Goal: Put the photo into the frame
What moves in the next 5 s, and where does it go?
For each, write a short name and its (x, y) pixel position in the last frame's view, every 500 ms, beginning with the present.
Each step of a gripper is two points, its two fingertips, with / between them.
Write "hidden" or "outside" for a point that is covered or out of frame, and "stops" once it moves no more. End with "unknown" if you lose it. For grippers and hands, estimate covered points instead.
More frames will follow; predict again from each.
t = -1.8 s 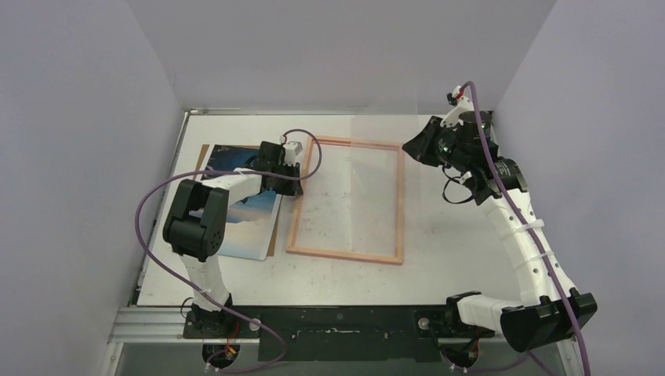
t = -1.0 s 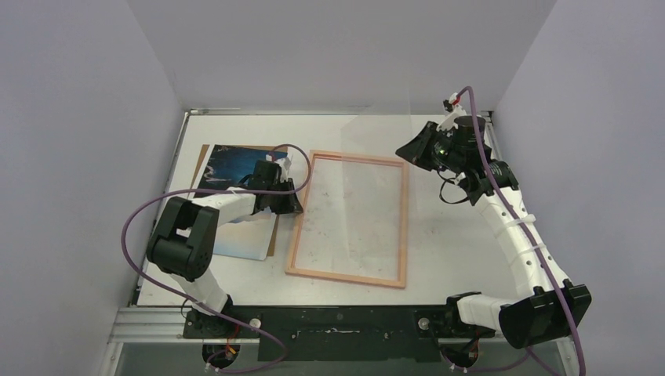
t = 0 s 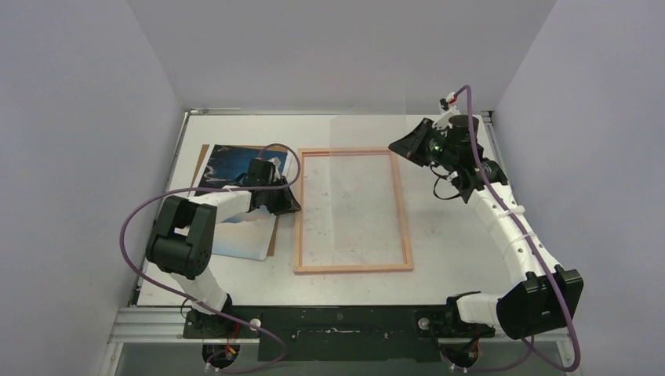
clear glazing sheet: (368, 177) (355, 176) (342, 182) (339, 190) (343, 191) (344, 194) (344, 195) (344, 196) (345, 200) (347, 203) (348, 206)
robot's left gripper: (295, 209)/(300, 207) (271, 180)/(283, 177) (272, 194)/(281, 192) (273, 195)/(280, 194) (280, 197)/(289, 196) (286, 205)/(293, 204) (289, 203)/(293, 203) (291, 206)/(293, 205) stops
robot's right gripper: (391, 146)/(392, 147) (379, 144)/(380, 145) (368, 153)/(369, 154) (365, 166)/(366, 167) (371, 168)/(372, 169) (371, 172)/(372, 173) (372, 174)/(373, 175) (373, 175)/(374, 176) (375, 179)/(376, 180) (376, 183)/(377, 183) (378, 186)/(380, 186)

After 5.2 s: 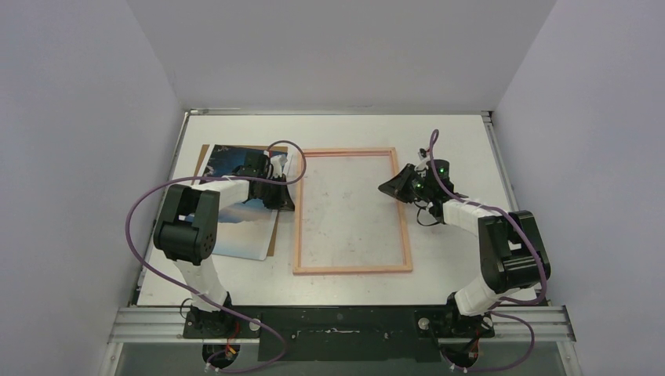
robot's right gripper: (380, 188)/(381, 188) (379, 183)/(380, 184) (376, 179)/(378, 179) stops

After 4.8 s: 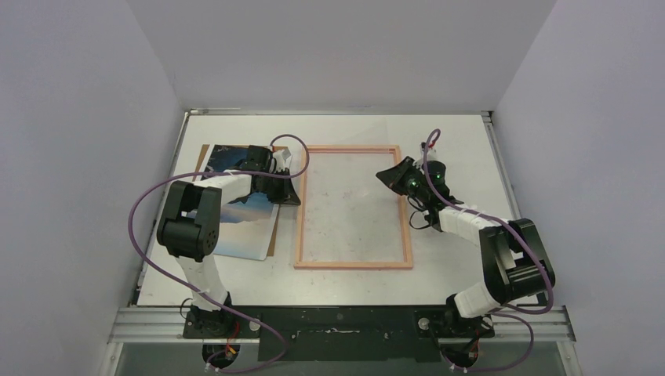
robot's right gripper: (377, 174)/(378, 175) (377, 174)/(378, 175) (372, 176)/(377, 178) (369, 181)/(379, 184) (359, 181)/(385, 185) (364, 189)/(391, 191) (365, 189)/(392, 190) (365, 189)/(393, 189) (368, 187)/(396, 188) (373, 185)/(400, 186) (377, 183)/(404, 185)

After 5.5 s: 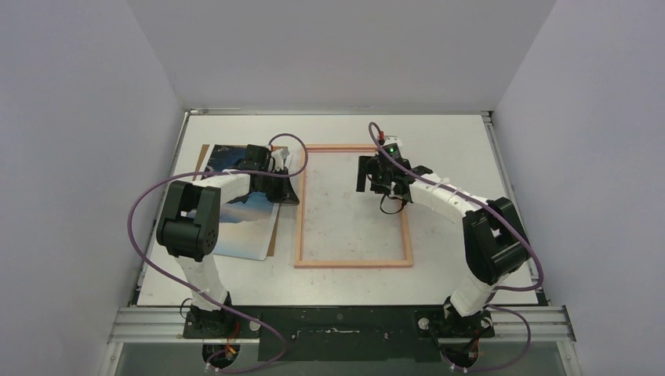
robot's left gripper: (298, 202)/(299, 201) (268, 177)/(275, 175) (180, 186)/(192, 183) (178, 209)/(189, 208) (178, 208)/(189, 207) (179, 209)/(189, 208) (181, 209)/(191, 208) (186, 211)/(195, 211) (201, 206)/(211, 214) (211, 200)/(219, 204) (200, 197)/(209, 198)
robot's right gripper: (359, 186)/(387, 187) (325, 191)/(354, 189) (264, 221)/(292, 210) (265, 267)/(277, 237) (265, 271)/(268, 241) (264, 260)/(266, 244) (266, 255)/(267, 250) (264, 254)/(265, 251) (265, 233)/(266, 231) (265, 251)/(279, 222) (263, 259)/(270, 229)

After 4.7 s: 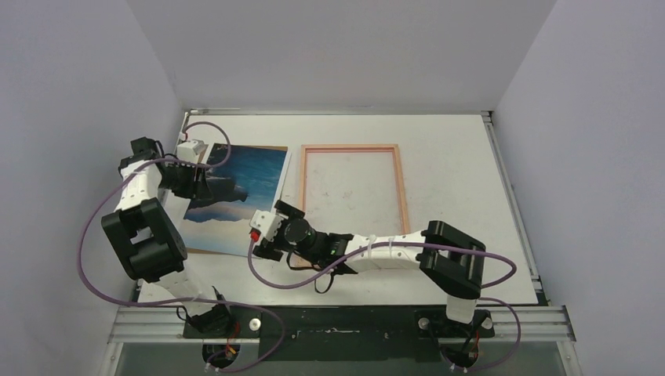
blue seascape photo: (235, 199) (235, 199) (235, 199) (235, 199) (235, 198) (234, 196) (234, 194) (234, 192) (234, 183) (235, 167) (233, 171)
robot's left gripper: (203, 194)/(212, 196) (201, 202)/(209, 203) (202, 209)/(210, 210) (203, 211)/(210, 212) (204, 211)/(211, 213) (206, 214)/(211, 215) (208, 216)/(213, 217) (209, 211)/(215, 213) (189, 156)/(201, 162) (197, 170)/(213, 191) (202, 167)/(215, 199)
robot's right gripper: (262, 240)/(276, 211) (267, 266)/(269, 237) (262, 262)/(261, 233) (261, 256)/(260, 242) (256, 253)/(257, 242) (253, 252)/(254, 239) (249, 245)/(249, 240) (242, 243)/(242, 241) (242, 232)/(242, 230) (237, 189)/(238, 187) (236, 181)/(237, 179)

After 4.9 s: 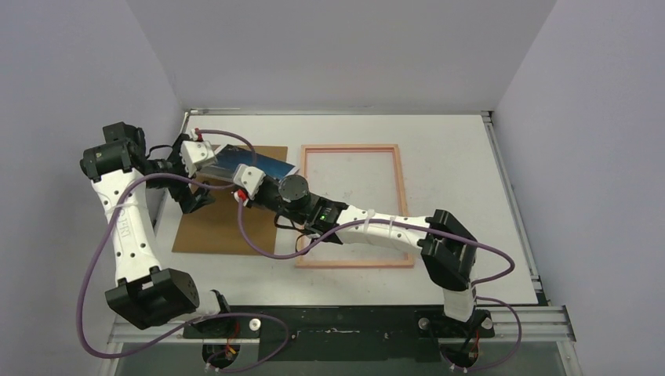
blue seascape photo: (234, 169) (228, 186) (226, 185) (224, 190) (227, 187) (230, 191) (232, 193) (235, 183) (241, 155) (244, 143) (247, 149)
robot's left gripper: (201, 168)/(215, 199) (211, 169)/(217, 199) (216, 184)/(218, 201) (216, 188)/(217, 190) (211, 178)/(211, 179) (209, 173)/(210, 175) (213, 175)/(213, 176) (211, 163)/(214, 170) (167, 121)/(202, 143) (167, 115)/(202, 130) (162, 103)/(198, 117)
robot's right gripper: (236, 181)/(237, 179) (246, 184)/(247, 181) (253, 185)/(254, 183) (257, 180)/(259, 176) (294, 165)/(307, 136) (279, 195)/(283, 164) (269, 199)/(273, 176) (274, 189)/(274, 187) (277, 148)/(278, 147) (281, 144)/(282, 143) (290, 155)/(292, 154)

